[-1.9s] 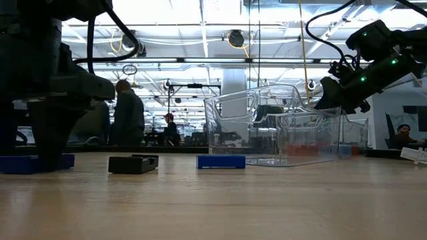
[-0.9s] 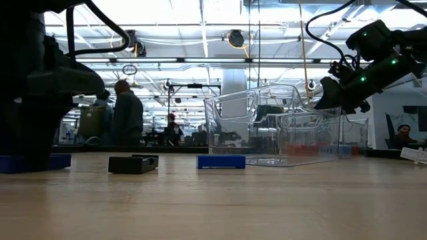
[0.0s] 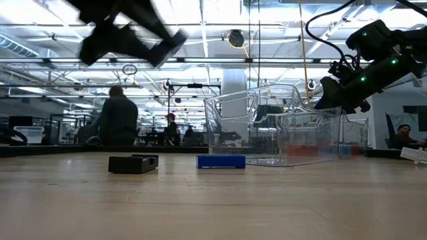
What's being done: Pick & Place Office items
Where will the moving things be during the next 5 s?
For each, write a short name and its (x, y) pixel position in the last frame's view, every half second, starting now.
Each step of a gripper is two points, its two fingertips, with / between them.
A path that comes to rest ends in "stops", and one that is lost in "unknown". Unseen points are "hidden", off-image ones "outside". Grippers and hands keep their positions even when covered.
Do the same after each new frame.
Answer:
dark blue stapler: (167, 48) hidden (233, 8) (251, 49) (267, 108) (275, 134) (281, 155) stops
robot's left gripper: (165, 61)/(175, 47) outside (229, 14)/(237, 0) (251, 55)/(261, 48) (256, 117)/(268, 113) (260, 111)/(277, 104) (261, 51)/(276, 34) outside outside (140, 137)/(152, 120) (113, 151)/(144, 136)

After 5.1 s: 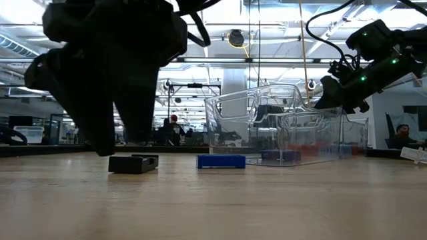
black stapler: (133, 164) (133, 164) (137, 164) (138, 160) (143, 160) (147, 162) (147, 162) (146, 162) (144, 163) (138, 164) (132, 165)
robot's left gripper: (113, 151)/(144, 138) (78, 155)/(119, 152) (112, 152)/(161, 147) (108, 165)/(155, 167) (109, 163)/(154, 166) (111, 162)/(144, 168) (91, 151)/(117, 161) (97, 134)/(115, 146) (140, 147)/(159, 154) (130, 163)/(148, 167) (126, 160)/(150, 168)

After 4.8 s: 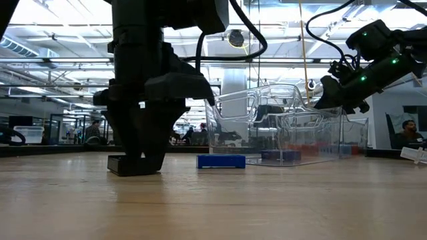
black stapler: (132, 165) (131, 165) (131, 165) (131, 165) (131, 165) (131, 165) (132, 165) (138, 166) (160, 154) (202, 101) (243, 48)
robot's left gripper: (125, 160)/(142, 168) (128, 154)/(155, 158) (110, 139)/(126, 138) (128, 134)/(92, 140) (155, 130)/(120, 140) (147, 159)/(101, 171) (144, 172)/(100, 185) (136, 178)/(114, 183) (144, 176)/(143, 179) (162, 153)/(167, 156) (201, 85)/(210, 77)

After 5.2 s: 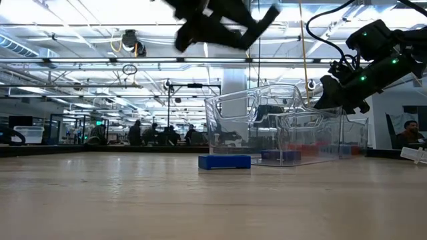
black stapler: (260, 27) (256, 42) (258, 74) (261, 96) (262, 127) (256, 152) (251, 155) stops
robot's left gripper: (246, 48)/(257, 35) (253, 46)/(263, 36) (249, 90)/(261, 83) (250, 105)/(262, 98) (248, 106)/(262, 99) (249, 102)/(265, 92) (256, 39)/(269, 14) (235, 43)/(249, 20) (230, 91)/(248, 78) (220, 134)/(238, 133) (209, 138)/(225, 142)

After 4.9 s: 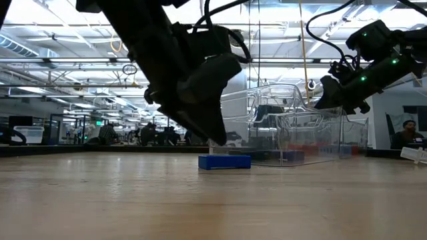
bright blue stapler: (225, 162) (224, 162) (224, 162) (228, 160) (232, 120) (245, 53) (259, 36) (262, 81) (264, 98) (270, 122) (280, 157)
robot's left gripper: (209, 136)/(224, 140) (204, 153)/(224, 157) (208, 162)/(228, 170) (214, 164)/(226, 168) (217, 132)/(229, 130) (237, 38)/(249, 26) (252, 42)/(262, 34) (251, 86)/(262, 81) (253, 102)/(264, 98) stops

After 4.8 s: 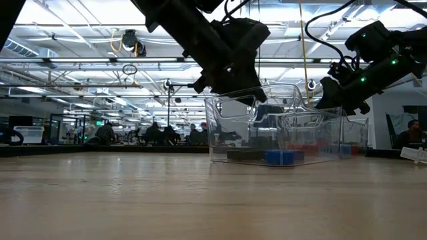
robot's left gripper: (254, 102)/(264, 99) (260, 67)/(266, 55) (212, 17)/(213, 3) outside outside outside outside outside (90, 16)/(80, 4) (101, 49)/(96, 42) (98, 51)/(91, 44)

